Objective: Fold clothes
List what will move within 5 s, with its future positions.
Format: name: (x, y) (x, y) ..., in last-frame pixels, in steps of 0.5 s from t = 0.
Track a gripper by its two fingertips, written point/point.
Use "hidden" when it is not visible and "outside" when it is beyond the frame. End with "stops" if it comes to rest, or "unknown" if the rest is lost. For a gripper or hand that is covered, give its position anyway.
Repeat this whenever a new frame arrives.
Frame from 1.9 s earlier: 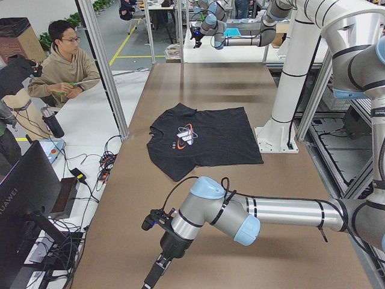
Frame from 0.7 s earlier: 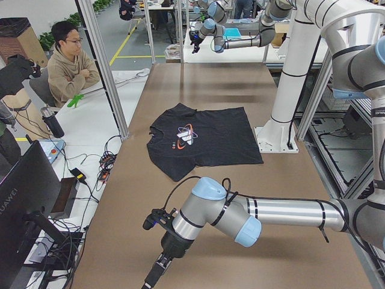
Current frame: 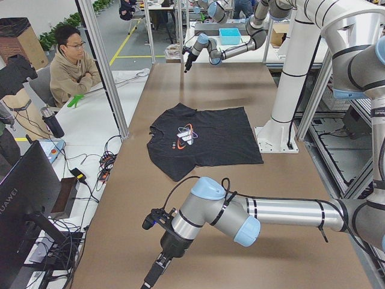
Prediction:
left gripper: (140, 288)/(145, 288) (140, 288)/(145, 288) (140, 288)/(145, 288) (140, 287)/(144, 288) (139, 285)/(144, 288) (139, 284)/(144, 288) (138, 284)/(143, 288) (137, 283)/(143, 287) (136, 280)/(142, 284) (135, 276)/(140, 280) (138, 265)/(143, 269)
right gripper: (184, 72)/(186, 73) (181, 84)/(183, 84) (179, 91)/(181, 92) (179, 96)/(181, 96) (178, 101)/(181, 101) (178, 103)/(180, 104) (178, 103)/(180, 104) (177, 102)/(179, 102) (177, 105)/(179, 105) (177, 111)/(179, 111) (179, 114)/(181, 115)

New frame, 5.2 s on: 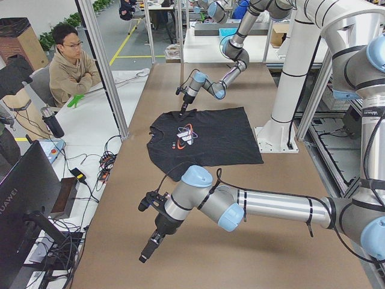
left gripper: (139, 259)/(144, 263) (153, 211)/(157, 212) (164, 188)/(168, 189) (174, 186)/(177, 187) (177, 175)/(181, 177) (178, 161)/(181, 163) (178, 147)/(181, 149) (177, 140)/(180, 141) (176, 138)/(179, 140) (179, 139)/(182, 141) (189, 145)/(192, 146)
right gripper: (180, 116)/(182, 116) (182, 115)/(184, 115) (183, 114)/(185, 115) (183, 114)/(186, 114) (183, 114)/(186, 114) (183, 114)/(186, 114) (183, 114)/(186, 114) (183, 114)/(186, 114) (183, 114)/(186, 114) (188, 113)/(190, 114) (198, 112)/(201, 112)

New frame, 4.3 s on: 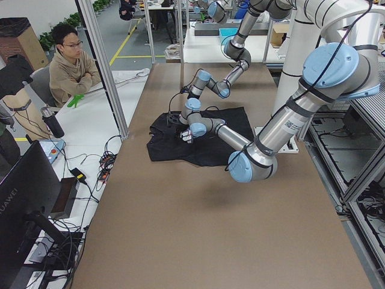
left gripper: (175, 137)/(178, 138) (185, 142)/(188, 144) (194, 148)/(197, 149) (203, 153)/(206, 154) (209, 151)/(212, 152) (213, 149)/(216, 151) (212, 149)/(215, 150) (212, 149)/(215, 150) (215, 149)/(218, 150) (234, 155)/(238, 157) (254, 162)/(257, 163)
right gripper: (183, 114)/(186, 114) (194, 112)/(196, 113) (204, 111)/(206, 111) (214, 109)/(216, 110) (224, 108)/(227, 109) (235, 107)/(237, 108) (243, 106)/(245, 107) (243, 106)/(245, 107) (243, 106)/(245, 107) (245, 107)/(247, 107) (247, 107)/(249, 108)

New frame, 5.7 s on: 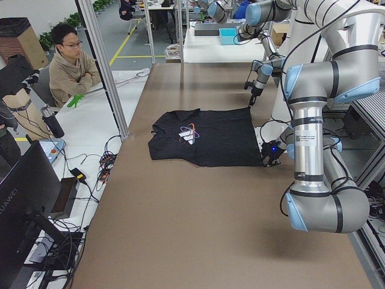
black printed T-shirt: (206, 137) (206, 137) (205, 137) (204, 136) (200, 136) (195, 135) (188, 134) (183, 134) (182, 134) (180, 135) (179, 136)
left gripper: (263, 166)/(267, 167) (263, 165)/(266, 166) (260, 159)/(262, 159) (257, 151)/(258, 152) (248, 144)/(250, 144) (232, 142)/(234, 143) (213, 143)/(215, 143) (196, 145)/(198, 146) (183, 150)/(185, 151) (173, 154)/(175, 154) (163, 157)/(165, 157)
right gripper: (248, 108)/(250, 108) (248, 108)/(250, 108) (247, 106)/(249, 106) (246, 103)/(248, 104) (235, 102)/(237, 103) (219, 97)/(221, 98) (202, 90)/(204, 91) (186, 88)/(188, 89) (174, 95)/(175, 95) (172, 99)/(174, 99) (172, 103)/(174, 103)

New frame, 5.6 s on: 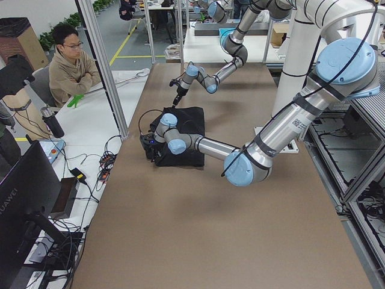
black printed T-shirt: (177, 137) (177, 137) (177, 137) (177, 137) (185, 136) (194, 135) (202, 135) (210, 134) (217, 134) stops
left gripper: (152, 161)/(154, 161) (152, 160)/(155, 161) (153, 160)/(156, 161) (153, 160)/(156, 161) (153, 159)/(156, 160) (154, 157)/(157, 158) (164, 154)/(167, 156) (176, 152)/(180, 153) (189, 151)/(193, 152) (197, 156)/(201, 157) (202, 161)/(204, 162)
right gripper: (172, 107)/(174, 108) (188, 108)/(190, 109) (198, 109)/(201, 110) (200, 110)/(203, 111) (215, 109)/(217, 109) (231, 107)/(233, 108) (235, 108)/(237, 109) (235, 110)/(238, 110) (234, 111)/(236, 111) (224, 111)/(226, 111) (216, 110)/(218, 111)

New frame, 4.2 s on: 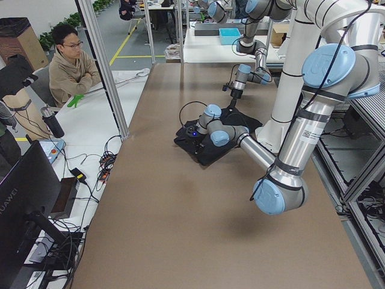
black printed T-shirt: (217, 134) (217, 134) (217, 134) (214, 134) (209, 135) (203, 135) (195, 136) (190, 138) stops
left gripper: (194, 153)/(198, 154) (199, 158)/(202, 159) (203, 163)/(206, 164) (194, 160)/(196, 161) (177, 153)/(179, 154) (163, 144)/(165, 144) (153, 131)/(155, 131) (148, 130)/(151, 130) (150, 134)/(154, 134) (153, 136)/(156, 137) (155, 139)/(158, 139)
right gripper: (229, 111)/(232, 111) (221, 111)/(223, 111) (213, 110)/(215, 111) (210, 110)/(212, 111) (210, 111)/(212, 111) (210, 111)/(212, 112) (210, 111)/(212, 112) (211, 112)/(213, 113) (214, 116)/(216, 117) (219, 121)/(222, 122) (225, 125)/(228, 126)

